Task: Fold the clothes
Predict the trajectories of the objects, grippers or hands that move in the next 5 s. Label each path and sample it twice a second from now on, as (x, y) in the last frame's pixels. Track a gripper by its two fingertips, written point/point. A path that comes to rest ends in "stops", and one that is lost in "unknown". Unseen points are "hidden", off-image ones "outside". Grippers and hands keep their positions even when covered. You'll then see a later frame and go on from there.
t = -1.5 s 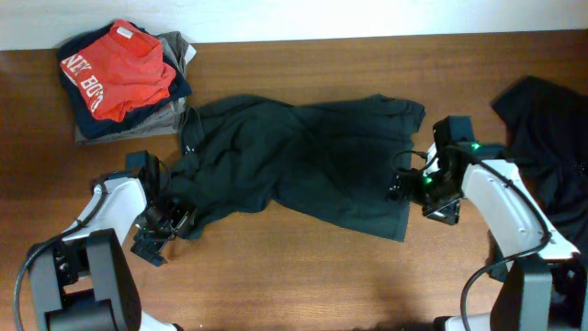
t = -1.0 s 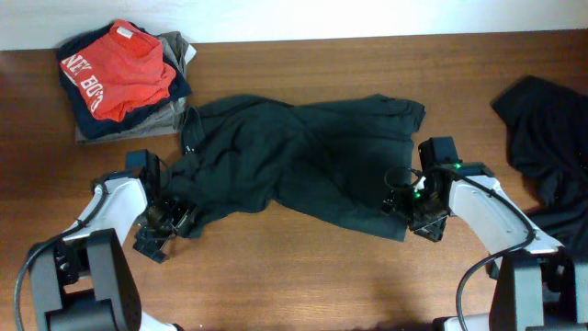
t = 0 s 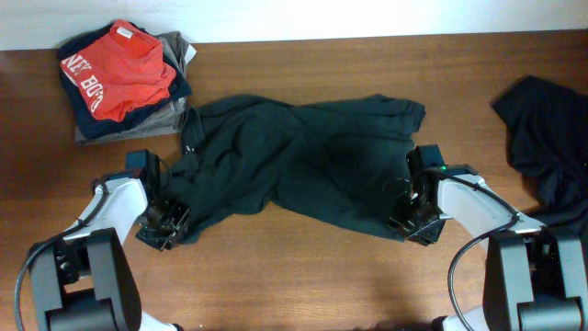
dark green T-shirt: (299, 159) (298, 157) (296, 155) (301, 164) (312, 203) (335, 204) (343, 76) (337, 63) (332, 100) (337, 115) (335, 127)
robot's left gripper: (175, 245)/(184, 231) (179, 239)/(179, 239) (166, 206)/(166, 206) (141, 180)/(141, 180) (93, 195)/(93, 195) (132, 38)/(132, 38) outside (149, 59)/(149, 59) (207, 142)/(207, 142) (230, 153)/(230, 153) (212, 196)/(213, 196)
robot's right gripper: (392, 228)/(411, 239) (400, 232)/(400, 232) (427, 176)/(427, 176) (496, 130)/(496, 130) (560, 160)/(560, 160) (545, 48)/(545, 48) outside (528, 64)/(528, 64) (478, 136)/(479, 136) (498, 152)/(500, 153) (500, 162)/(501, 162)

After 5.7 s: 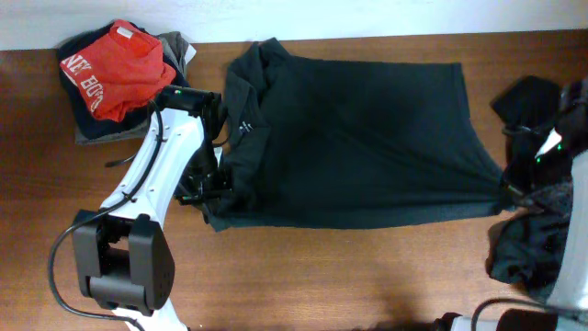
dark green T-shirt: (349, 144) (351, 154) (347, 165) (345, 167) (345, 167) (345, 167) (345, 167) (344, 167) (338, 167) (330, 165) (329, 165)
robot's left gripper: (211, 213)/(213, 213) (217, 230)/(221, 230) (197, 236)/(235, 234) (201, 193)/(246, 190) (224, 149)/(255, 150) (235, 135)/(263, 142) (245, 140)/(264, 146) (232, 138)/(238, 139) (195, 141)/(195, 141) (156, 143)/(197, 145) (134, 141)/(181, 134)
robot's right gripper: (514, 200)/(515, 200) (491, 231)/(492, 232) (491, 222)/(509, 234) (470, 198)/(506, 225) (449, 195)/(484, 218) (431, 192)/(467, 209) (418, 191)/(455, 206) (418, 193)/(456, 207) (421, 194)/(459, 208) (421, 194)/(459, 208) (422, 198)/(461, 213)

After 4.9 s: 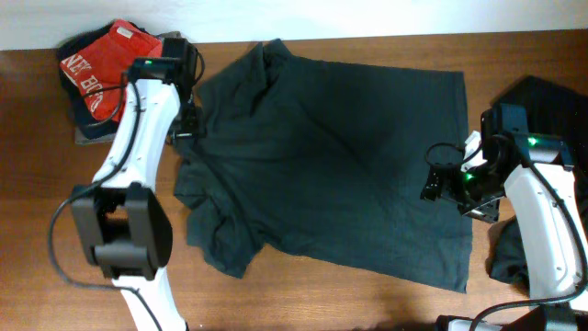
robot's left gripper: (139, 139)/(185, 134) (135, 169)/(184, 158) (110, 194)/(164, 168) (136, 265)/(186, 236) (160, 273)/(203, 246) (185, 271)/(222, 243) (201, 266)/(213, 257) (207, 260)/(207, 260) stops
robot's right gripper: (422, 196)/(461, 211) (425, 203)/(466, 221) (431, 217)/(478, 240) (438, 239)/(487, 264) (435, 247)/(483, 274) (421, 250)/(463, 277) (419, 241)/(458, 272) (418, 240)/(455, 273) (422, 247)/(453, 285) (436, 253)/(465, 292) (439, 254)/(467, 293)

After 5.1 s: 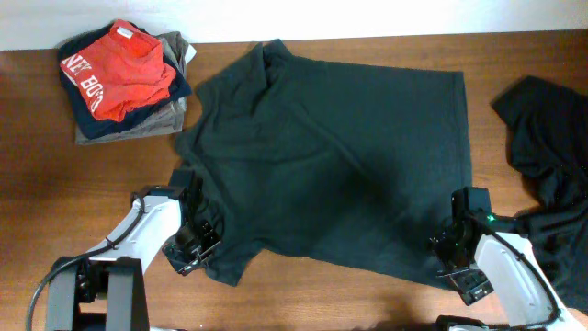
robot's left gripper: (205, 264)/(205, 264) (205, 264)/(205, 264) (204, 264)/(205, 264) (203, 264)/(203, 264) (203, 264)/(203, 264) (203, 264)/(203, 264) (203, 264)/(203, 264) (203, 264)/(203, 264) (203, 264)/(203, 264) (202, 266)/(202, 266) (193, 256)/(193, 256)
robot's right gripper: (438, 256)/(466, 294) (437, 255)/(463, 294) (438, 258)/(459, 299) (437, 257)/(458, 297) (437, 244)/(456, 285) (445, 255)/(467, 297) (450, 263)/(471, 308) (443, 271)/(460, 315) (445, 265)/(457, 297) (450, 282)/(452, 288) (461, 277)/(461, 277)

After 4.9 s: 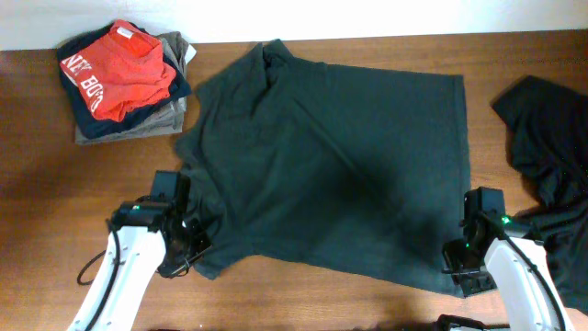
robot's left gripper: (194, 257)/(194, 257) (193, 229)/(193, 229) (193, 227)/(193, 227) (193, 232)/(193, 232) (193, 233)/(193, 233) (192, 234)/(193, 234) (192, 238)/(192, 238) stops
robot's right gripper: (460, 280)/(460, 280) (463, 263)/(463, 263) (467, 266)/(470, 272) (462, 264)/(471, 281) (398, 266)/(428, 282) (368, 298)/(402, 301) (384, 275)/(416, 297) (432, 269)/(454, 305) (461, 263)/(476, 305) (445, 234)/(475, 270) (439, 249)/(466, 287)

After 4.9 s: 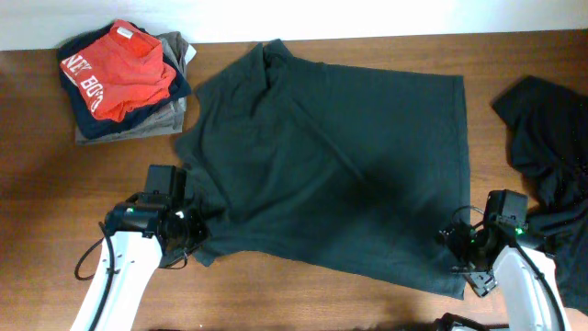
dark green T-shirt: (331, 167) (331, 167) (331, 167) (331, 170) (333, 172) (338, 157) (338, 151) stops
robot's left gripper: (192, 241)/(192, 241) (191, 241)/(192, 241) (191, 241)/(192, 241) (191, 241)/(192, 241) (191, 223)/(191, 223) (196, 186)/(196, 186) (204, 170)/(204, 170) (204, 148)/(207, 146) (193, 161)/(219, 143) (205, 173)/(230, 159) (218, 176)/(240, 162)
robot's right gripper: (441, 242)/(470, 279) (440, 254)/(461, 296) (439, 259)/(456, 302) (450, 274)/(453, 282) (457, 279)/(457, 280) (466, 259)/(466, 259) (468, 251)/(468, 251) (468, 230)/(469, 231) (454, 201)/(468, 226) (439, 196)/(470, 221) (433, 213)/(467, 233)

